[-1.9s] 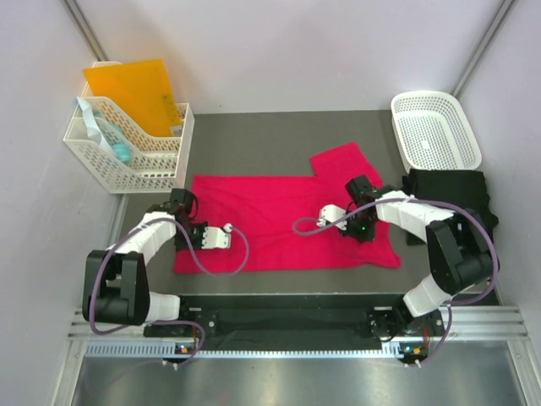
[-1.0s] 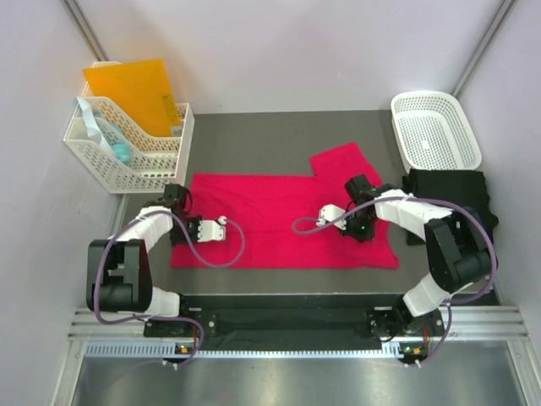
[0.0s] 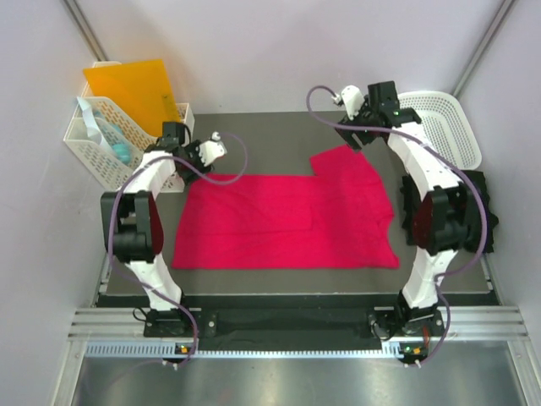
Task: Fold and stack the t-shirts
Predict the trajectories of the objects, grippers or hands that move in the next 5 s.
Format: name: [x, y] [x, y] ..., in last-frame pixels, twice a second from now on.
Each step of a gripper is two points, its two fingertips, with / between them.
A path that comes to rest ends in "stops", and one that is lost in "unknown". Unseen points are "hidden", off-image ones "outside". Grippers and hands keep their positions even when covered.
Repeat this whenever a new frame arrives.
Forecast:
robot's left gripper: [190, 166]/[197, 179] [196, 153]/[204, 167] [194, 156]/[201, 171] [201, 157]/[206, 172] [206, 157]/[210, 172] [209, 157]/[212, 172] [209, 159]/[212, 175] [209, 165]/[212, 180] [208, 164]/[211, 180] [208, 167]/[210, 183] [204, 174]/[206, 189]
robot's right gripper: [349, 145]/[366, 128] [357, 149]/[374, 138] [356, 145]/[369, 138] [347, 146]/[360, 141] [350, 149]/[363, 146] [348, 148]/[359, 148] [349, 148]/[358, 148] [350, 147]/[358, 147] [342, 148]/[349, 147] stops

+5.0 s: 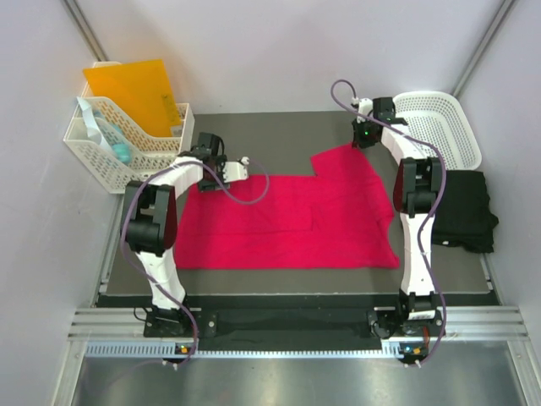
robot's left gripper: [204, 172]/[207, 187] [207, 155]/[209, 171] [196, 164]/[196, 180] [199, 173]/[197, 187] [197, 174]/[196, 184] [197, 167]/[196, 180] [198, 164]/[197, 177] [199, 170]/[198, 177] [199, 174]/[199, 174] [198, 169]/[198, 169] [191, 165]/[191, 165]
robot's right gripper: [352, 147]/[352, 147] [360, 155]/[360, 155] [361, 156]/[361, 156] [358, 155]/[358, 155] [358, 158]/[358, 158] [356, 158]/[356, 158] [355, 158]/[355, 158] [355, 158]/[355, 158] [355, 158]/[355, 158] [359, 148]/[359, 148] [370, 140]/[370, 140]

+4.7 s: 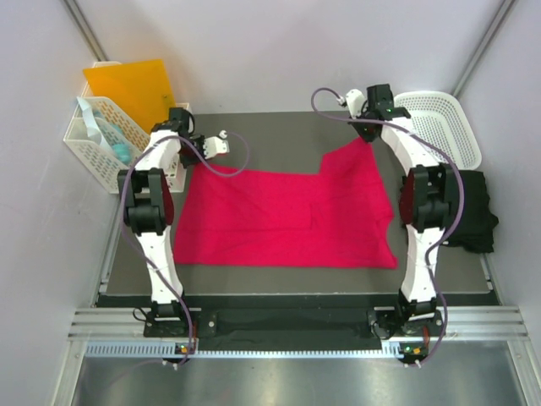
red t-shirt: [289, 213] [288, 215] [287, 218] [286, 225] [285, 230] stops
robot's left gripper: [196, 164]/[196, 164] [187, 168]/[187, 168] [183, 183]/[183, 183] [182, 191]/[182, 191] [182, 199]/[182, 199] [181, 212]/[181, 212] stops
robot's right gripper: [363, 137]/[363, 137] [375, 150]/[375, 150] [385, 157]/[385, 157] [395, 189]/[395, 189] [398, 196]/[398, 196] [394, 211]/[394, 211] [381, 217]/[381, 217] [379, 220]/[379, 220] [370, 223]/[370, 223] [366, 234]/[366, 234] [363, 239]/[363, 239]

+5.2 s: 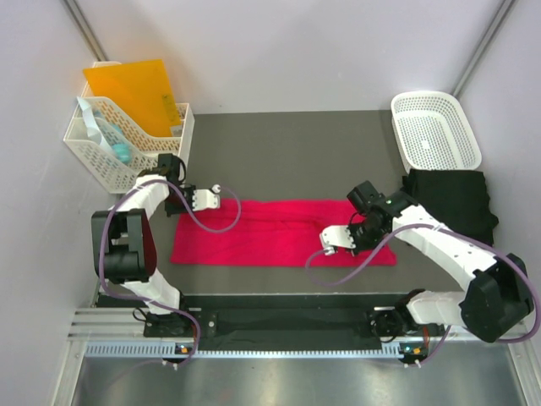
robot's left gripper: [181, 212]/[181, 212] [181, 213]/[181, 213] [181, 216]/[181, 216] [180, 216]/[180, 216] [179, 220]/[179, 220] [178, 223]/[178, 223] [176, 230]/[176, 231] [173, 222]/[171, 237] [178, 198]/[179, 217] [179, 187]/[182, 205] [187, 187]/[187, 187]
robot's right gripper: [364, 246]/[364, 246] [366, 250]/[366, 250] [369, 255]/[369, 255] [370, 256]/[370, 256] [371, 259]/[371, 259] [372, 260]/[372, 260] [373, 261]/[373, 261] [378, 272]/[368, 249] [356, 210]/[360, 195] [370, 185]/[371, 184] [372, 202]/[372, 202]

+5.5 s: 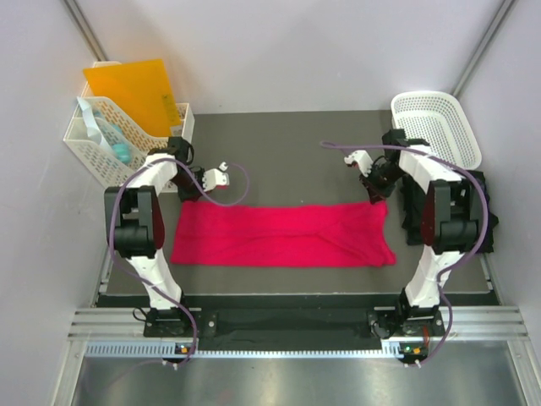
robot's left gripper: [197, 201]/[197, 201] [194, 203]/[194, 203] [192, 204]/[192, 204] [190, 204]/[190, 204] [188, 203]/[188, 203] [182, 192]/[185, 203] [181, 174]/[188, 194] [182, 182]/[188, 202] [181, 185]/[187, 206] [182, 188]/[187, 208] [183, 189]/[189, 210]
robot's right gripper: [371, 203]/[371, 203] [372, 204]/[372, 204] [375, 203]/[375, 203] [381, 201]/[381, 201] [384, 201]/[384, 201] [391, 197]/[397, 189] [367, 194]/[370, 189] [343, 214]/[345, 209] [339, 219]/[341, 214] [341, 224]/[342, 222] [339, 228]/[339, 228]

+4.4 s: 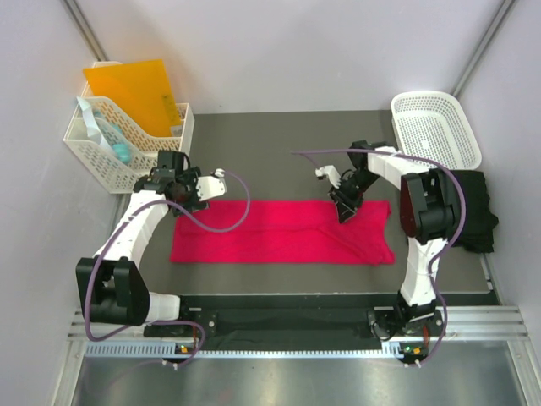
robot's left gripper: [181, 187]/[187, 207] [183, 189]/[188, 209] [185, 190]/[190, 210] [187, 190]/[191, 210] [189, 190]/[193, 210] [189, 192]/[193, 212] [191, 194]/[194, 214] [187, 188]/[193, 208] [184, 185]/[192, 205] stops
robot's right gripper: [340, 223]/[341, 219] [340, 227]/[340, 227] [337, 230]/[337, 230] [335, 244]/[335, 244] [332, 250]/[332, 245] [347, 241]/[347, 233] [340, 231]/[341, 218] [331, 245]/[330, 236] [326, 259]/[324, 250] [323, 258]/[322, 250] [321, 254]/[321, 254]

